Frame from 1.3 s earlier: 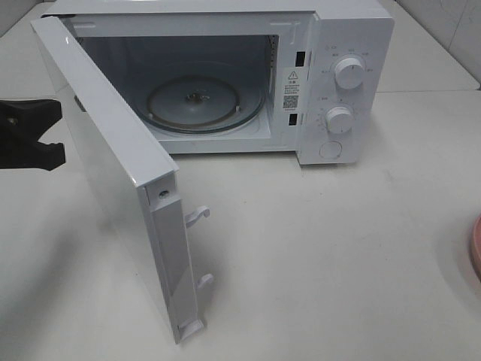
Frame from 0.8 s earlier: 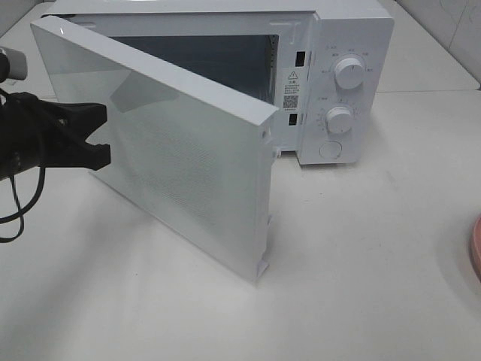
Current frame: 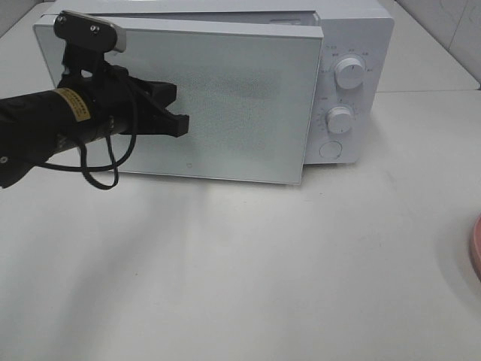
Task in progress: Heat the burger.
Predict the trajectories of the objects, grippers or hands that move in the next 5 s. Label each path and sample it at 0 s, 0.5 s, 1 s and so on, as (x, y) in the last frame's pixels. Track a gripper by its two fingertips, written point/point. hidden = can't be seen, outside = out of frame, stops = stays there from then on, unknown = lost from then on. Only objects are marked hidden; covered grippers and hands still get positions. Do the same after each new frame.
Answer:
white microwave door: (183, 105) (186, 98) stops
black robot gripper: (187, 125)/(175, 92) (245, 120)/(228, 92) (283, 115)/(264, 89) (231, 176)/(225, 156) (175, 254)/(183, 241) (82, 242)/(95, 231) outside outside outside outside outside

